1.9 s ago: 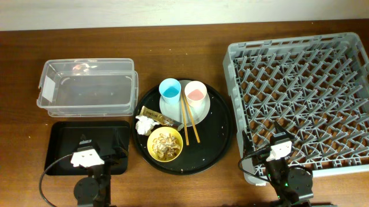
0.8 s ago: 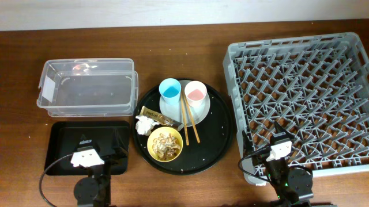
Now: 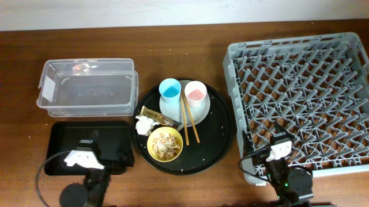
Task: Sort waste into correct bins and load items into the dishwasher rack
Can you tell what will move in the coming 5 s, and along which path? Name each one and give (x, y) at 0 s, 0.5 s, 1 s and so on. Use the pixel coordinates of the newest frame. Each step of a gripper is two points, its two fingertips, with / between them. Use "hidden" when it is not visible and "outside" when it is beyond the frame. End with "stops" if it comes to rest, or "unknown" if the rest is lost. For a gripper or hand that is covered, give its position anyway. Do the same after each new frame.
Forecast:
crumpled white napkin: (146, 125) (146, 125) hidden hidden hidden (86, 103) (86, 103) (86, 103) (86, 103) (86, 103) hidden
gold wrapper: (161, 118) (161, 118) (161, 119) (161, 119) (161, 120) (161, 120) (158, 117) (146, 107) (133, 96) (84, 86) (103, 88)
robot's left gripper: (99, 131)/(128, 132) (139, 126)/(159, 121) (136, 128)/(154, 123) (142, 104)/(142, 104) (78, 84)/(91, 77) (151, 109)/(167, 104) (149, 123)/(159, 113) (151, 127)/(159, 118) (152, 107)/(152, 107) (80, 89)/(80, 89) (90, 87)/(102, 77)

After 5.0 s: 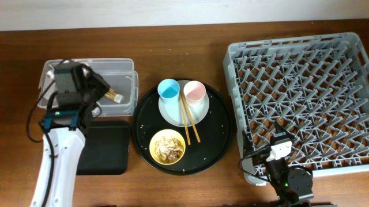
yellow bowl: (167, 147) (167, 147) (167, 147) (167, 147) (163, 145) (144, 138) (118, 133) (94, 131) (87, 129) (83, 127) (82, 126)
food scraps: (168, 149) (168, 149) hidden hidden hidden hidden hidden (93, 139) (86, 147) (83, 152) (84, 151)
robot's left gripper: (90, 87)/(102, 77) (179, 124)/(190, 125) (180, 148)/(191, 151) (180, 147)/(191, 149) (183, 148)/(187, 148) (174, 150)/(174, 150) (127, 123)/(127, 123) (96, 124)/(96, 124) (82, 126)/(82, 126) (81, 124)/(81, 124) (80, 121)/(80, 121)

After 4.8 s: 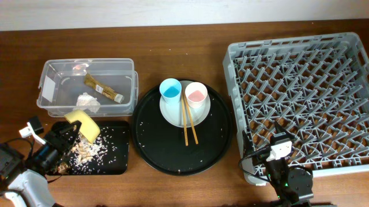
yellow bowl: (82, 126) (82, 125) (80, 121) (80, 119) (82, 121) (114, 128) (151, 136) (160, 139) stops
robot's left gripper: (80, 122)/(80, 122) (80, 121)/(80, 121) (78, 120)/(78, 120) (77, 117)/(77, 117) (79, 119)/(79, 119) (113, 105)/(113, 105) (167, 133)/(167, 133) (166, 139)/(177, 140) (166, 99)/(180, 99) (158, 100)/(172, 99) (142, 90)/(156, 87)

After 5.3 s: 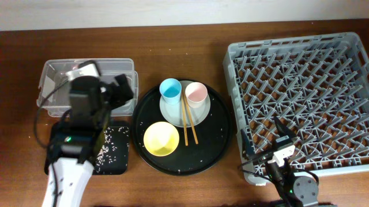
pink cup: (196, 95) (196, 95) hidden hidden hidden (239, 64) (243, 70) (251, 81) hidden hidden (252, 86)
robot's left gripper: (102, 87)/(128, 77) (82, 113)/(111, 98) stops
robot's right gripper: (243, 129)/(272, 118) (227, 93)/(253, 90) (188, 100)/(198, 96) (184, 99)/(188, 97) (189, 101)/(189, 100) (223, 66)/(223, 66) (242, 71)/(242, 71) (259, 90)/(262, 91) (237, 98)/(249, 94) (237, 109)/(240, 108) (229, 86)/(241, 83)

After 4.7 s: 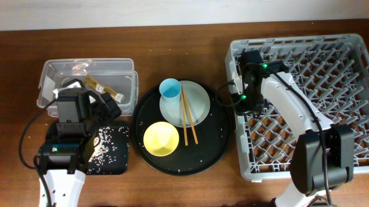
blue cup: (171, 91) (171, 91) (171, 91) (214, 88) (231, 94) (247, 101) (266, 100) (263, 100) (264, 102) (267, 105) (270, 109)
robot's right gripper: (239, 113)/(242, 112) (184, 86)/(194, 80) (163, 103)/(169, 97) (209, 93)/(209, 93) (266, 98)/(266, 98) (256, 99)/(256, 99) (269, 103)/(269, 103) (264, 103)/(264, 103) (266, 117)/(267, 118) (266, 92)/(271, 91) (273, 109)/(280, 110)

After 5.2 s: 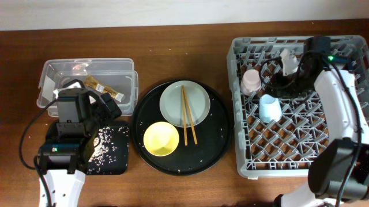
yellow bowl: (161, 139) (161, 139) (161, 139) (161, 139) (161, 139) (158, 141) (152, 144) (279, 59) (295, 67) (299, 80) (299, 82)
robot's right gripper: (265, 91)/(272, 91) (251, 95)/(259, 95) (236, 108)/(239, 108) (179, 113)/(200, 102) (153, 154)/(158, 146) (146, 154)/(149, 149) (142, 154)/(142, 154) (281, 52)/(281, 52) (303, 62)/(303, 62) (316, 59)/(322, 63) (183, 116)/(192, 112)

